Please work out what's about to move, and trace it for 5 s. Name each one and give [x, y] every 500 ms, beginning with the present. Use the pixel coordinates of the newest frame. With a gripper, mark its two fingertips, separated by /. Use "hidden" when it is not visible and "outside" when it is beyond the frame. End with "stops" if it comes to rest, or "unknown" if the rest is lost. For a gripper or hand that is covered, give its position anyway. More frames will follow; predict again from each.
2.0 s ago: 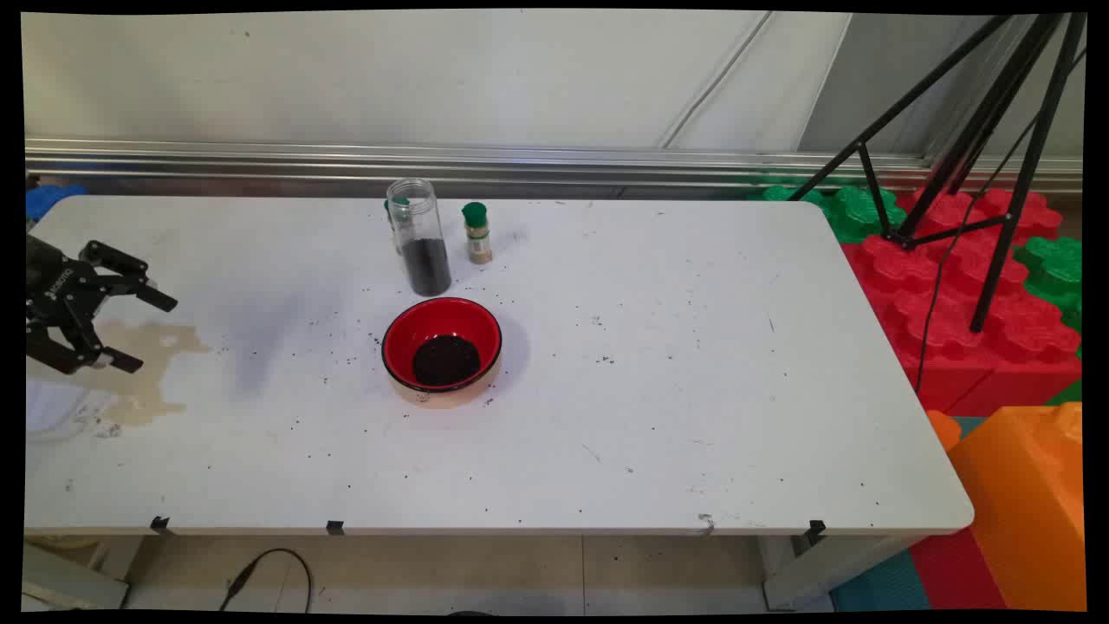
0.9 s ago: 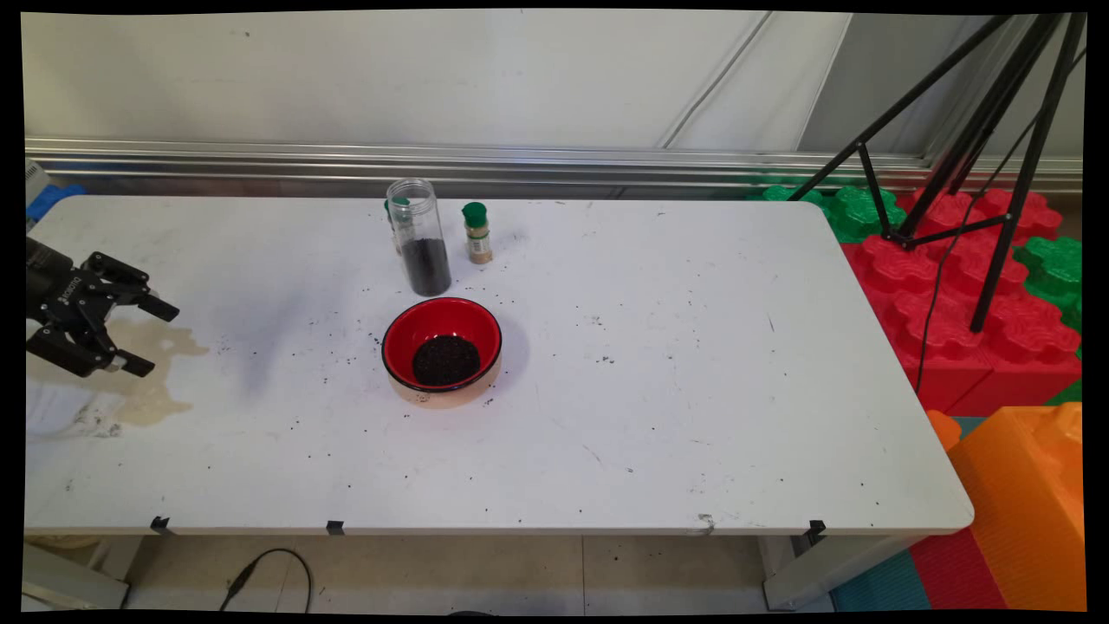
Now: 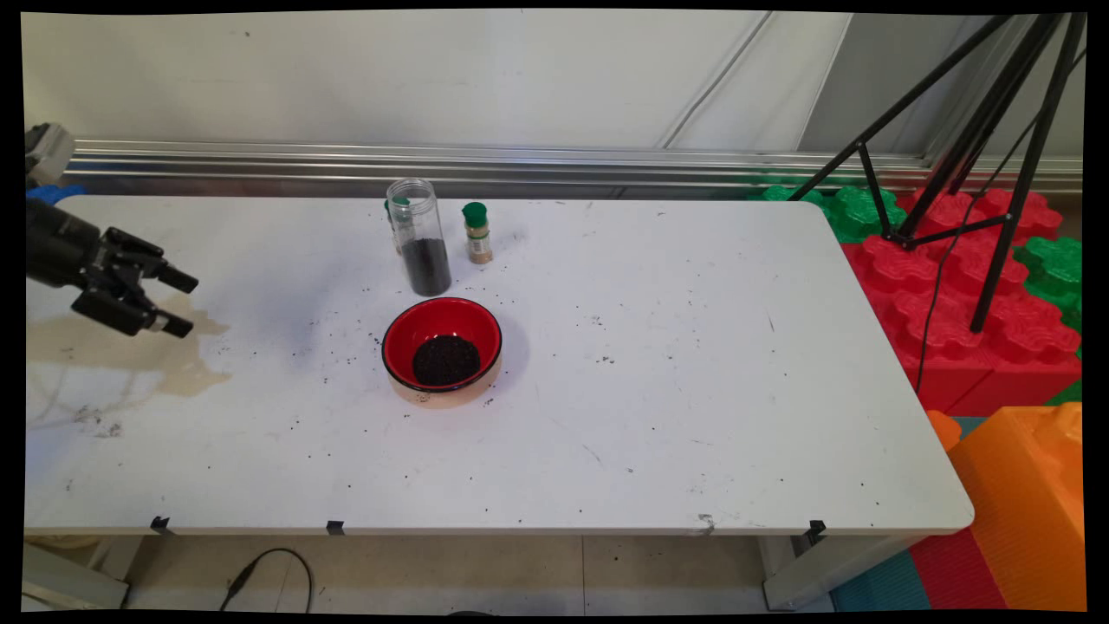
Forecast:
black robot gripper: [191, 331]/[196, 286] [231, 300]/[227, 262] [275, 276]/[263, 240] [317, 255]/[303, 219] [351, 244]/[337, 206] [384, 238]/[369, 200] [406, 237]/[391, 199] [421, 238]/[406, 200] [432, 239]/[416, 202] [437, 235]/[424, 207] [438, 229]/[427, 207]

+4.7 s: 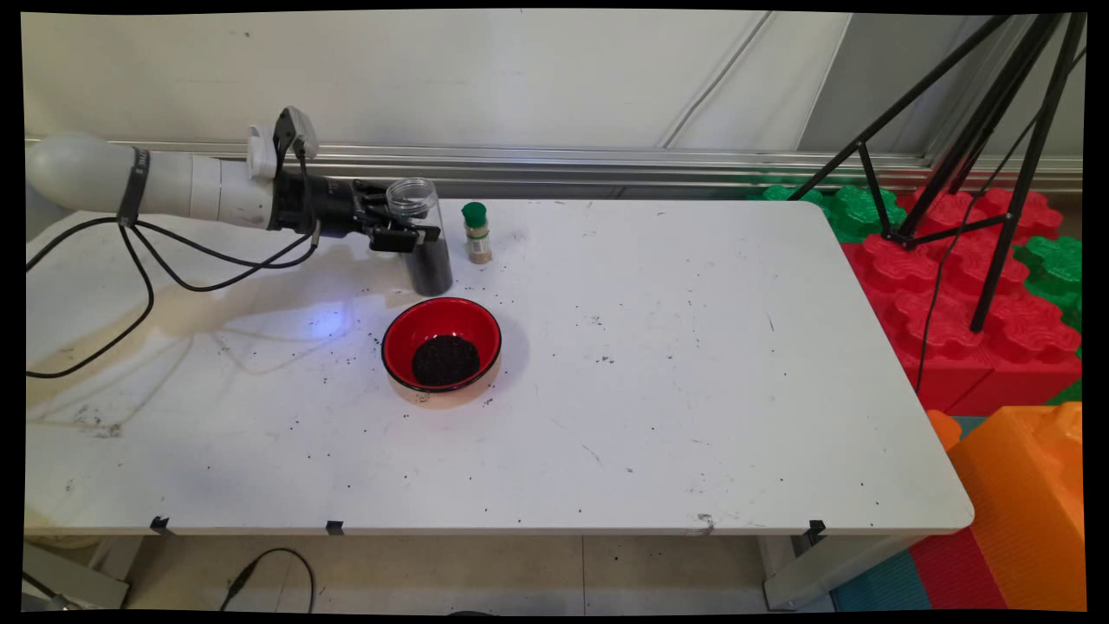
clear jar of black grains: [421, 236] [420, 230] [417, 217] [414, 204] stops
black robot gripper: [438, 232]/[428, 210] [437, 226]/[427, 204] [434, 215]/[424, 191] [431, 205]/[421, 178] [428, 205]/[418, 173] [428, 211]/[419, 175] [431, 219]/[422, 178] [430, 225]/[424, 182] [428, 234]/[428, 185] stops

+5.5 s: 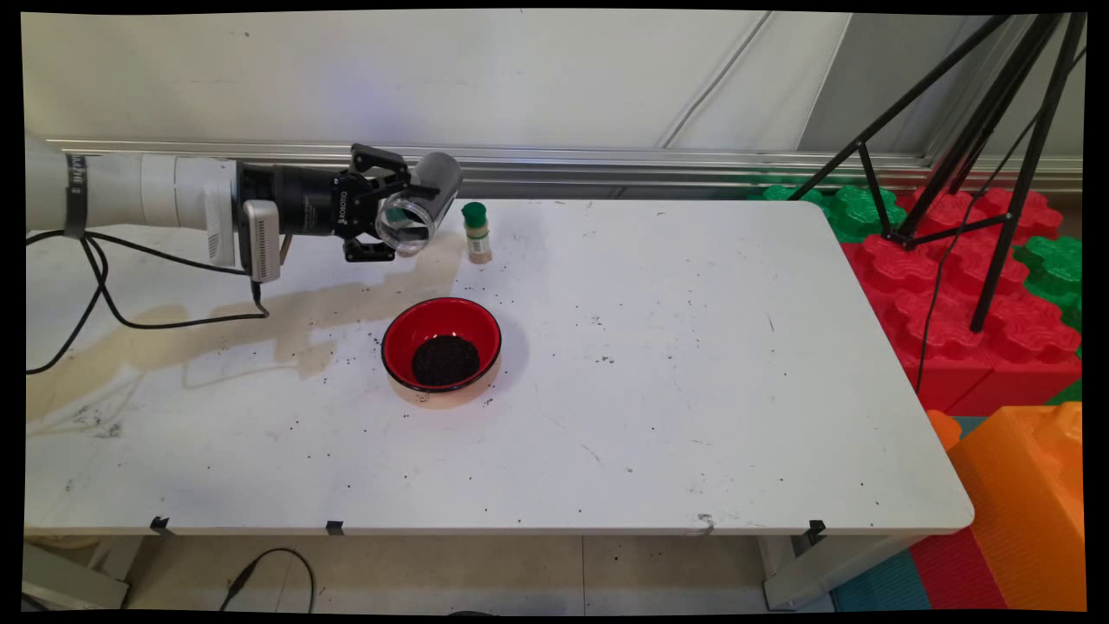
clear jar of black grains: [419, 203] [424, 201] [430, 201] [435, 204] [439, 205] [444, 203] [447, 201] stops
black robot gripper: [432, 231]/[438, 192] [436, 227]/[442, 194] [442, 225]/[447, 198] [447, 225]/[452, 203] [451, 225]/[456, 207] [455, 223]/[460, 210] [457, 219]/[462, 213] [459, 214]/[464, 216] stops

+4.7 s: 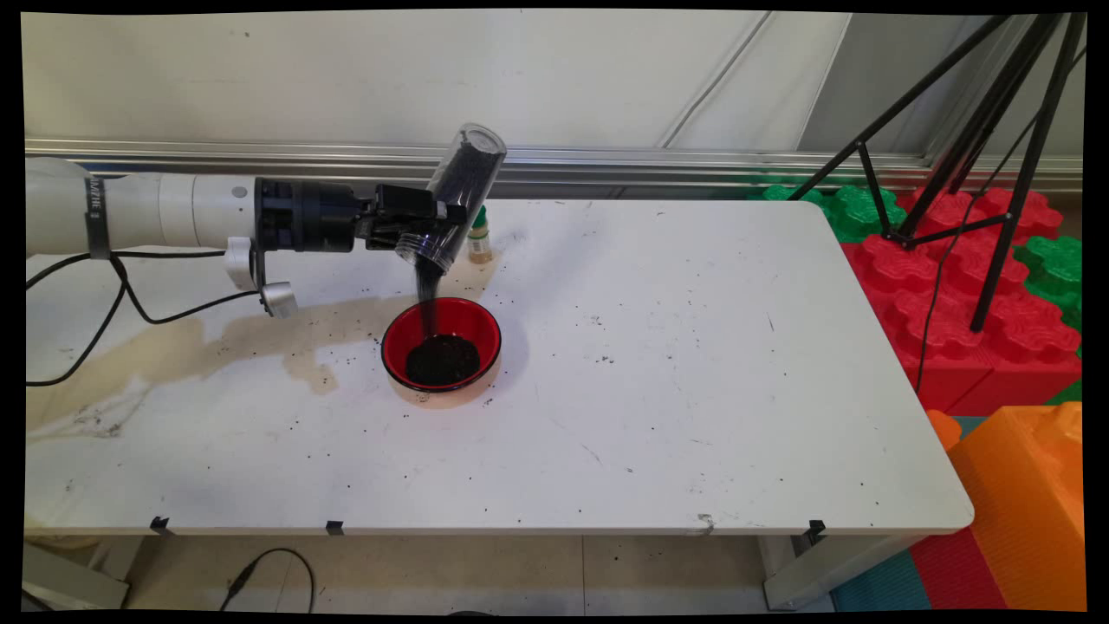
clear jar of black grains: [452, 198] [452, 198] [452, 198] [450, 199] [450, 199] [448, 200] [446, 201] [444, 203] [442, 203] [436, 204] [428, 205]
black robot gripper: [461, 210]/[466, 218] [461, 210]/[466, 218] [461, 210]/[466, 218] [461, 212]/[464, 218] [459, 213]/[464, 217] [458, 216]/[462, 213] [456, 220]/[460, 210] [454, 223]/[458, 205] [452, 227]/[456, 199] [448, 231]/[453, 194] [441, 232]/[446, 183]

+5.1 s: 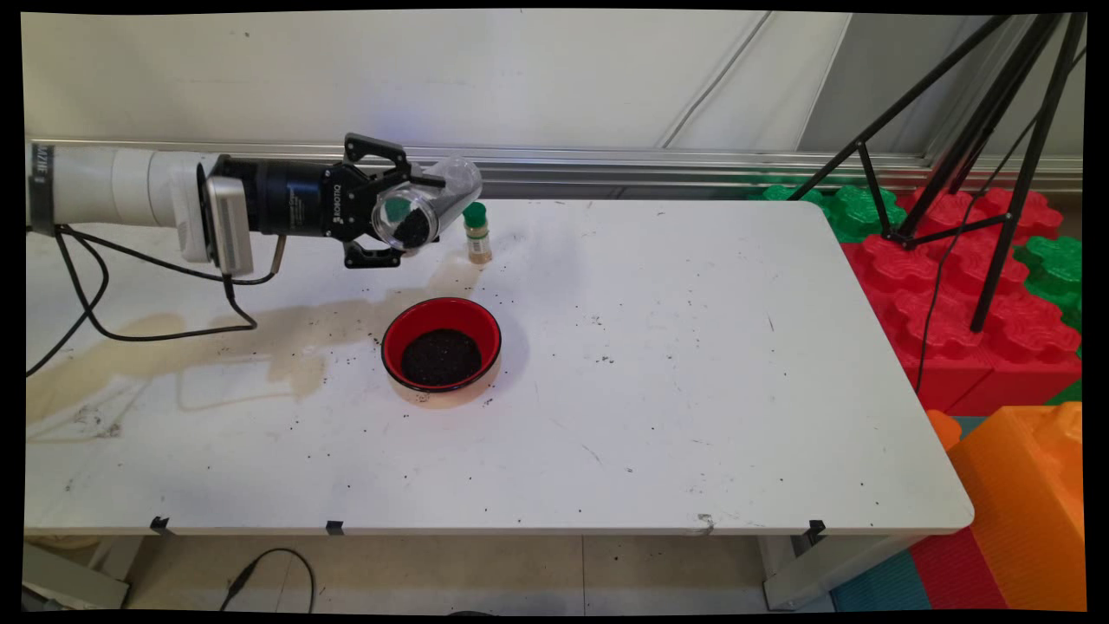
clear jar of black grains: [426, 205] [418, 198] [412, 194] [408, 191] [413, 193] [419, 195] [425, 202] [431, 210] [435, 220] [438, 228] [438, 234]
black robot gripper: [440, 232]/[445, 182] [434, 226]/[436, 172] [429, 216]/[422, 166] [425, 201]/[414, 163] [431, 197]/[420, 165] [436, 194]/[426, 167] [443, 198]/[432, 174] [449, 207]/[439, 184] [455, 216]/[444, 194] [460, 226]/[449, 203] [461, 234]/[450, 210]

